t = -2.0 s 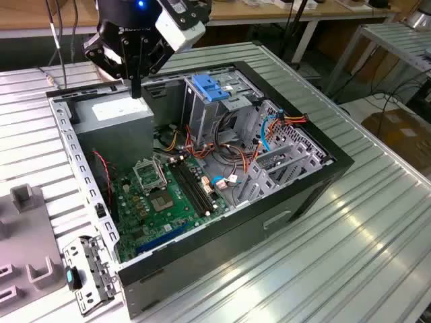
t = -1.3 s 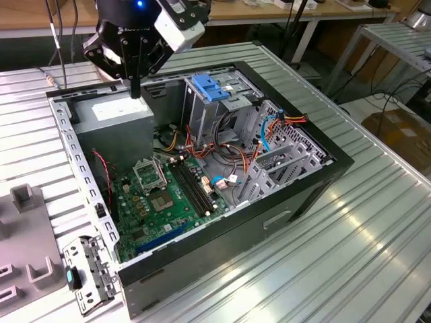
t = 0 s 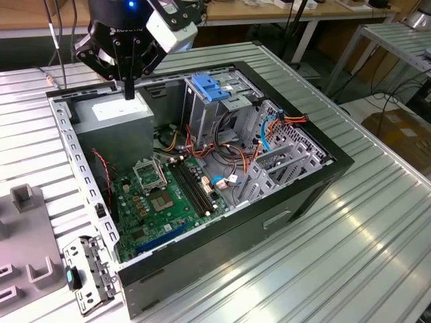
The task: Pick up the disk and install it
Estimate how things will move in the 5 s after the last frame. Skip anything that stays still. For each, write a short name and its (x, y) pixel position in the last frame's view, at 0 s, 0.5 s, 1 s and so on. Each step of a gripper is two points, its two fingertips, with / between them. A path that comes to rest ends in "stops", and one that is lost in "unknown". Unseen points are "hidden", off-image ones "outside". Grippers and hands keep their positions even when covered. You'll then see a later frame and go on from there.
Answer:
gripper: (131, 98)/(130, 98) (128, 99)/(128, 99) (126, 99)/(126, 99) (125, 100)/(125, 100) (124, 100)/(124, 100) (123, 100)/(123, 100) (122, 100)/(122, 101) stops

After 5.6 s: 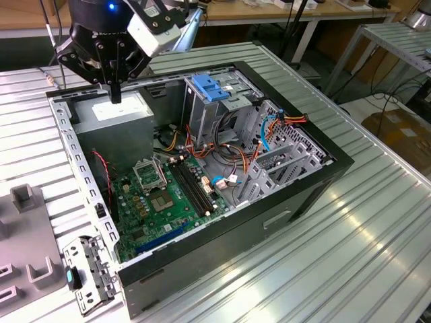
gripper: (118, 102)/(118, 102) (117, 102)/(117, 102) (116, 102)/(116, 102) (115, 103)/(115, 103) (114, 103)/(114, 103) (113, 103)/(113, 103) (113, 104)/(112, 104) (112, 104)/(111, 104) stops

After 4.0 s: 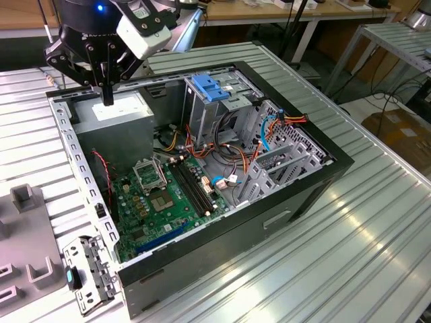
gripper: (111, 104)/(110, 104) (110, 104)/(109, 104) (108, 105)/(108, 105) (107, 105)/(107, 105) (105, 106)/(105, 106) (104, 106)/(103, 106) (102, 107)/(102, 107) (100, 107)/(99, 107) (98, 108)/(97, 108) (96, 108)/(96, 108) (93, 109)/(93, 109)

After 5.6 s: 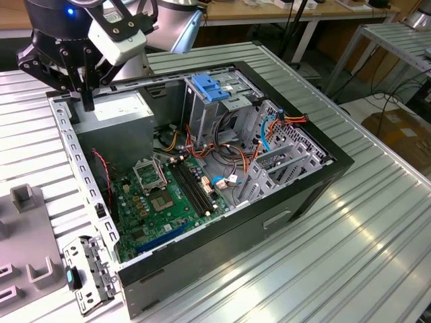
gripper: (91, 110)/(91, 110) (89, 110)/(89, 110) (88, 111)/(87, 111) (86, 111)/(85, 111) (80, 113)/(80, 113) (68, 115)/(68, 115) (59, 117)/(58, 117) (49, 119)/(49, 119) (37, 122)/(37, 122) (28, 124)/(28, 124) (17, 127)/(16, 127)

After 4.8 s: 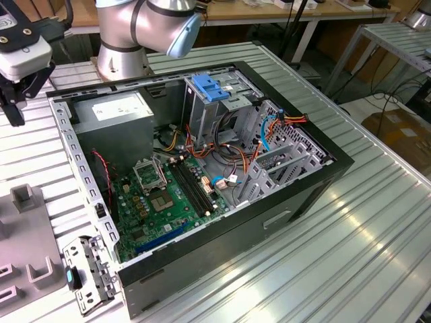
gripper: (22, 125)/(21, 126) (10, 128)/(10, 128) outside outside outside outside outside outside outside outside outside

